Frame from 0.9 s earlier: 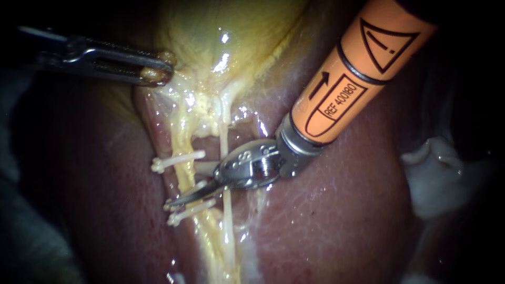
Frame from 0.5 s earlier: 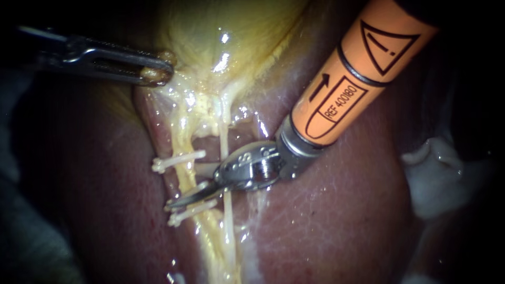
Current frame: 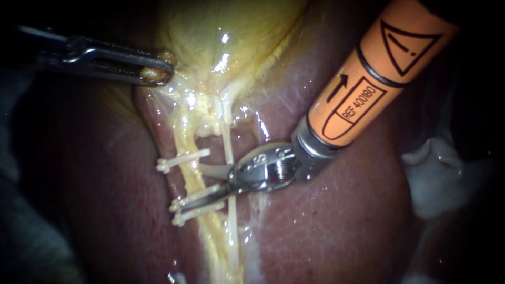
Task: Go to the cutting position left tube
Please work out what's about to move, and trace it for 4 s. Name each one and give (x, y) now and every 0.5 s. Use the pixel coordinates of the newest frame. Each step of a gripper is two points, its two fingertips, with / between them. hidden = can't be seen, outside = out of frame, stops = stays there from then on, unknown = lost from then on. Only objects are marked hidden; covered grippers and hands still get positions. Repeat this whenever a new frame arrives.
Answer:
yellowish tube with white clips: (195, 188) (195, 188) (195, 188) (195, 188) (195, 188) (195, 188) (195, 188) (191, 189) (185, 190)
right gripper: (176, 212)/(189, 165) (189, 211)/(197, 165) (200, 210)/(202, 168) (206, 201)/(202, 167) (206, 194)/(201, 166) (198, 196)/(194, 170) (190, 201)/(186, 175) (171, 198)/(165, 175) (151, 203)/(140, 179)

